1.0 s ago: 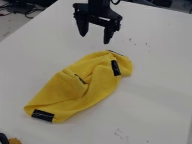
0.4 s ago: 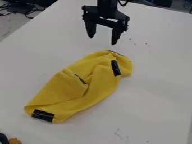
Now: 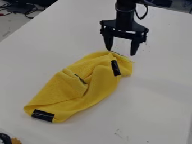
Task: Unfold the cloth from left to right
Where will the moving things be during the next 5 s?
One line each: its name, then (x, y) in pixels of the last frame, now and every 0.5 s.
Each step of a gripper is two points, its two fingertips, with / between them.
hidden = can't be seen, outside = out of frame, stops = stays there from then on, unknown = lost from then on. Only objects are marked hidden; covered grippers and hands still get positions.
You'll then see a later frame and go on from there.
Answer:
yellow cloth with black tape: (80, 86) (80, 86) (79, 86) (79, 87) (80, 87) (81, 86) (85, 89) (90, 92) (93, 93) stops
black robot gripper: (109, 51)/(132, 55) (115, 64)/(138, 69) (112, 69)/(132, 73) (107, 75)/(123, 78) (110, 74)/(116, 74) (113, 70)/(119, 70) (121, 75)/(126, 75) (128, 86)/(140, 88) (129, 94)/(153, 98) (134, 102)/(163, 107) (134, 103)/(156, 106)

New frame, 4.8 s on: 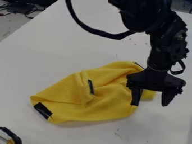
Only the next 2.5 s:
yellow cloth with black tape: (94, 93) (94, 93) (94, 93) (94, 92) (97, 94) (100, 96)
black robot gripper: (135, 102)/(164, 106) (133, 105)/(146, 106) (129, 103)/(139, 104) (128, 97)/(134, 98) (133, 105)/(139, 106) (136, 116)/(143, 118)

